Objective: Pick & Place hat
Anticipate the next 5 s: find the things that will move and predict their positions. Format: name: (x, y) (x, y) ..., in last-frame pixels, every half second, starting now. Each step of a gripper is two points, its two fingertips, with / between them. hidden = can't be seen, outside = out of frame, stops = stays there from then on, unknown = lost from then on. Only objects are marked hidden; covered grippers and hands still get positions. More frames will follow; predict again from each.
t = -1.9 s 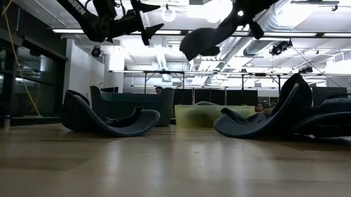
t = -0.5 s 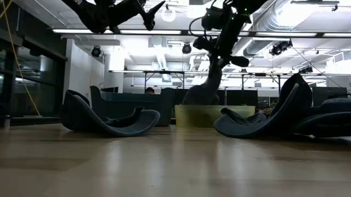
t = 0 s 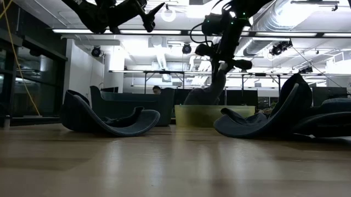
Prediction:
gray baseball cap: (206, 96) (209, 97) (215, 102) (216, 101) (214, 102) (210, 104) stops
robot's left gripper: (164, 2)/outside (164, 2)/outside (164, 2)/outside (164, 2)/outside (165, 5)/outside (164, 5)/outside (164, 6)/outside (164, 6)/outside outside outside outside
robot's right gripper: (213, 83)/(216, 84) (219, 77)/(230, 79) (222, 67)/(226, 67) (232, 85)/(232, 85) (230, 100)/(230, 100) (218, 101)/(218, 101) (221, 111)/(221, 111) (220, 93)/(220, 93) (216, 58)/(216, 58) (212, 29)/(212, 29) (221, 28)/(221, 28)

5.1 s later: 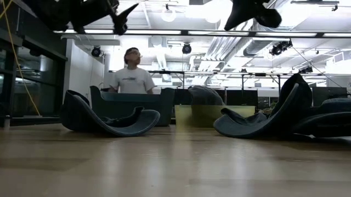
blue denim cap: (264, 112) (264, 112) (264, 112) (264, 112) (264, 112) (264, 112) (262, 110) (250, 94) (225, 63) (201, 32) (189, 13)
robot's left gripper: (139, 3)/outside outside outside outside (139, 1)/outside (141, 11)/outside (142, 15)/outside (143, 17)/outside (143, 17)/outside (143, 17)/outside (146, 19)/outside
robot's right gripper: (226, 30)/(226, 30) (260, 51)/(260, 51) (292, 59)/(292, 62) (308, 66)/(292, 71) (318, 88)/(294, 88) (300, 93)/(285, 91) (293, 92)/(292, 92) (272, 71)/(272, 71) (251, 31)/(250, 31) (223, 8)/(223, 9) outside

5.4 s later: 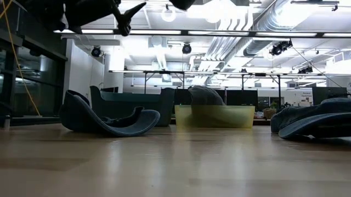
blue denim cap: (183, 1) hidden hidden hidden hidden hidden hidden hidden hidden (159, 3) (150, 22)
robot's left gripper: (147, 2)/outside (147, 3)/outside (148, 5)/outside outside outside outside outside outside outside outside (142, 49)/(142, 49)

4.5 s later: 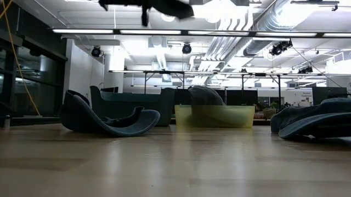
blue denim cap: (159, 3) (150, 23) (140, 43) (131, 63) (131, 70) (131, 77) (131, 84) (134, 89) (134, 91) (133, 92) (129, 95)
robot's left gripper: outside (141, 51)/(141, 51) (139, 41)/(139, 41) (127, 47)/(127, 47) (130, 59)/(130, 59) (132, 64)/(132, 64) (136, 68)/(136, 68) (141, 79)/(141, 79) (138, 82)/(139, 81) (137, 80)/(140, 77) (124, 68)/(132, 63)

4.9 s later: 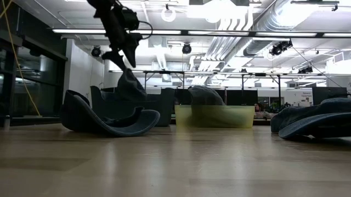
blue denim cap: (129, 95) (128, 95) (128, 95) (128, 95) (127, 100) (125, 101) (123, 103) stops
robot's left gripper: (126, 73)/(135, 68) (127, 54)/(130, 51) (133, 49)/(133, 49) (126, 86)/(126, 86) (121, 98)/(121, 98) (117, 101)/(117, 101) (119, 90)/(119, 90) (111, 65)/(111, 65) (86, 73)/(86, 73) (62, 75)/(72, 73) (57, 99)/(82, 88)

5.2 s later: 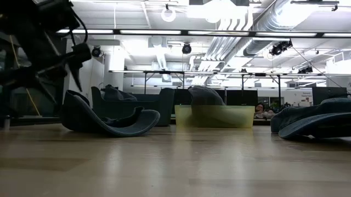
blue denim cap: (108, 117) (108, 117) (109, 117) (111, 117) (108, 104) (113, 63) (127, 36) (145, 16) hidden hidden hidden
robot's left gripper: (56, 104)/(81, 93) (62, 112)/(87, 100) (75, 108)/(91, 100) (83, 105)/(84, 105) (103, 78)/(103, 78) (111, 26)/(111, 26) (119, 2)/(119, 2) outside outside outside outside

